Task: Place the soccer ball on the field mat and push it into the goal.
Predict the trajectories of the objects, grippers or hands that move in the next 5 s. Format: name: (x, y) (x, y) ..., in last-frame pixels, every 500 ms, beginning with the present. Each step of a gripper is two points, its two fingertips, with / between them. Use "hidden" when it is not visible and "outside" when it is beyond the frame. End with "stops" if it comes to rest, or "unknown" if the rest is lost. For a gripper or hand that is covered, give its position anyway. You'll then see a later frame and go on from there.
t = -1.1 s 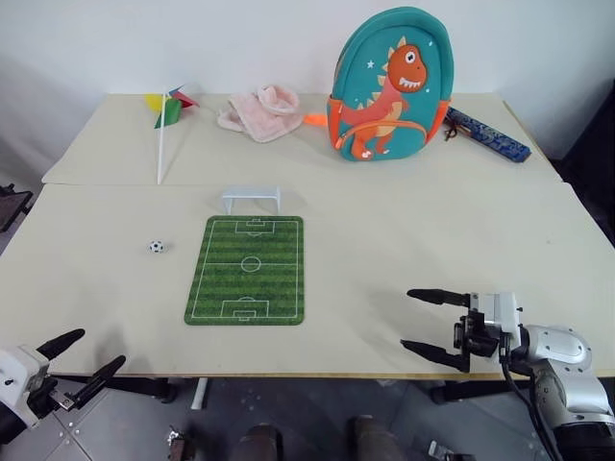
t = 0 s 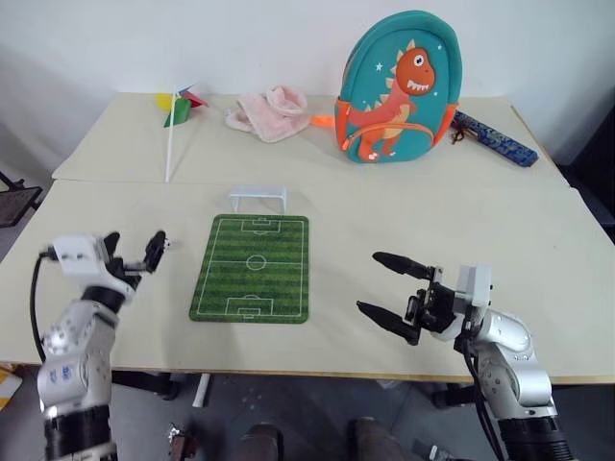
small soccer ball: (163, 244) (160, 245) (162, 248) (167, 254) (243, 306) (243, 302) (244, 303) (247, 303) (248, 302) (248, 302) (254, 282)
left gripper: (118, 232)/(163, 231) (140, 234)/(177, 234) (160, 243)/(183, 248) (178, 247)/(186, 258) (255, 301)/(257, 316) (254, 295)/(256, 311) (251, 290)/(252, 312) (249, 283)/(250, 312) (246, 289)/(248, 311) (248, 302)/(248, 315) (255, 289)/(254, 296)
right gripper: (373, 255)/(357, 303) (375, 262)/(359, 308) (386, 261)/(371, 309) (404, 257)/(390, 308) (374, 306)/(379, 373) (368, 301)/(369, 364) (366, 297)/(366, 359) (365, 295)/(364, 355) (367, 296)/(365, 356) (369, 295)/(366, 354) (374, 284)/(365, 338)

